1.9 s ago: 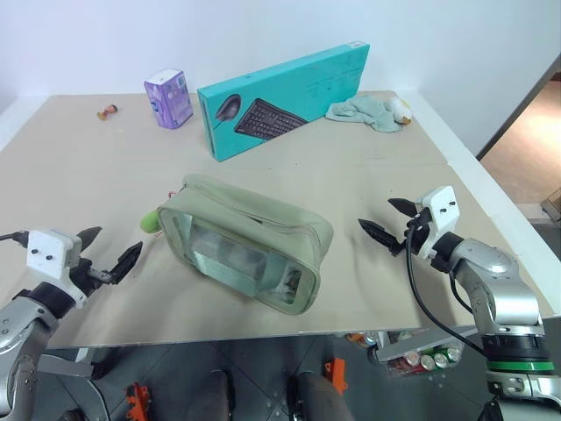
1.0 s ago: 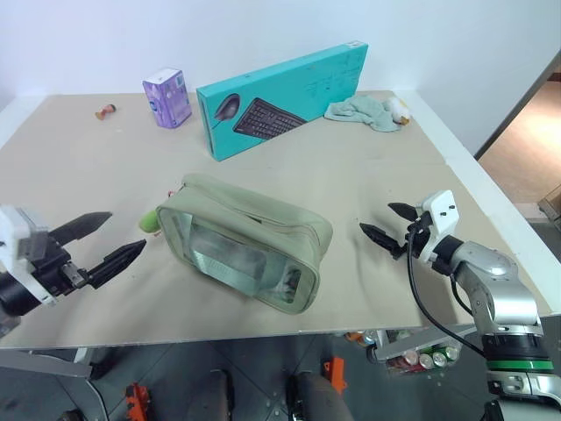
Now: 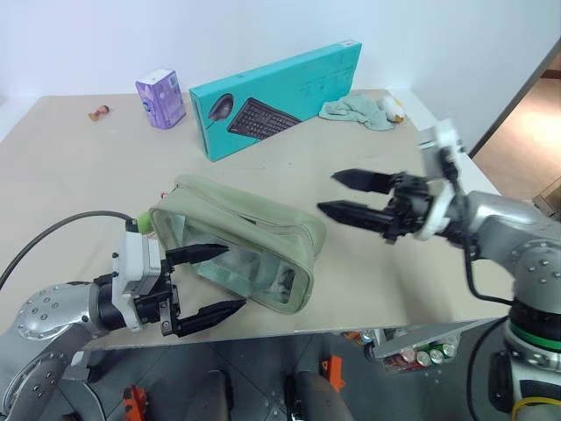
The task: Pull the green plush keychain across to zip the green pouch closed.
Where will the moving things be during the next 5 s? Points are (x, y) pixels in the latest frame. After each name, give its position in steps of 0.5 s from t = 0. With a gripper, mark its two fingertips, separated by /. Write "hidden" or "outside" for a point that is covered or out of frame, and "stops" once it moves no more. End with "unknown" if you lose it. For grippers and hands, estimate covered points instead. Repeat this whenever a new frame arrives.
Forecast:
green zip pouch with clear window: (243, 243) (240, 242) (239, 241) (262, 209) (270, 199) (272, 199) (271, 200) (274, 201) (275, 197) stops
green plush keychain: (153, 221) (152, 217) (152, 214) (179, 198) (187, 194) (189, 194) (188, 195) (191, 195) (192, 205) (189, 206) (187, 204)
left gripper: (230, 248)/(247, 301) (232, 246)/(250, 299) (234, 244)/(253, 297) (238, 242)/(258, 294) (238, 241)/(258, 292) (238, 237)/(258, 286) (236, 229)/(257, 276) (236, 228)/(257, 275) (236, 228)/(258, 275) (167, 206)/(200, 231) (153, 207)/(179, 220)
right gripper: (330, 176)/(316, 205) (316, 202)/(306, 219) (307, 222)/(299, 229) (325, 180)/(320, 188) (328, 151)/(322, 176) (342, 149)/(327, 180) (334, 179)/(315, 205) (332, 193)/(322, 205) (333, 177)/(326, 187) (330, 174)/(323, 184) (329, 174)/(321, 184)

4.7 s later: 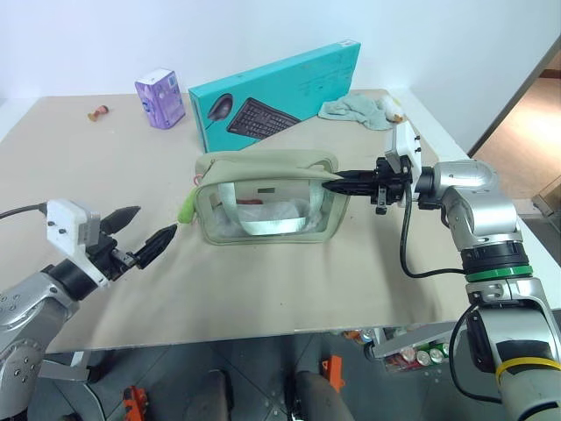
green plush keychain: (188, 206) (186, 203) (184, 189) (198, 142) (259, 138) (273, 144) (250, 155) (241, 155) (242, 155) (243, 155) (247, 156)
left gripper: (141, 207)/(177, 225) (162, 207)/(180, 217) (177, 196)/(183, 199) (188, 149)/(194, 153) (253, 140)/(257, 146) (270, 148)/(275, 157) (232, 180)/(243, 201) (203, 198)/(216, 222) (209, 192)/(219, 207) (215, 186)/(222, 193) (220, 183)/(226, 187)
right gripper: (330, 175)/(322, 184) (329, 174)/(321, 184) (329, 174)/(321, 183) (330, 174)/(323, 183) (331, 175)/(323, 184) (333, 175)/(325, 184) (331, 174)/(324, 184) (332, 171)/(324, 184) (334, 164)/(327, 186) (337, 157)/(329, 188) (318, 132)/(308, 180)

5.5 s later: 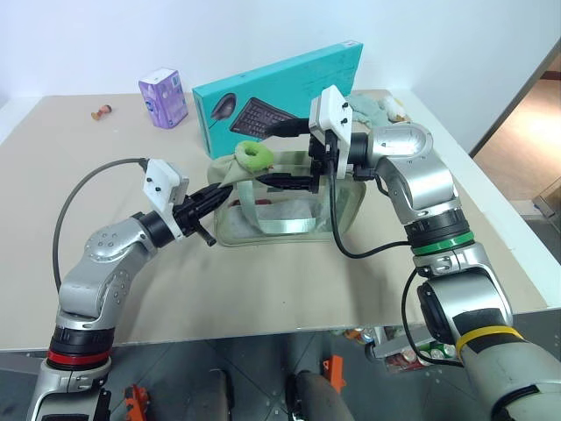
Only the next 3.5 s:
green plush keychain: (254, 156) (252, 154) (266, 127) (313, 103) (380, 124) (388, 179) (371, 201) (369, 205)
left gripper: (227, 183)/(233, 187) (227, 183)/(233, 187) (227, 182)/(234, 186) (232, 182)/(238, 185) (232, 181)/(238, 185) (235, 183)/(241, 186) (213, 176)/(229, 187) (182, 168)/(213, 189)
right gripper: (264, 132)/(255, 178) (259, 151)/(254, 162) (273, 125)/(268, 136) (319, 98)/(313, 109) (385, 118)/(380, 127) (389, 175)/(385, 181) (382, 195)/(371, 209) (400, 196)/(377, 221)

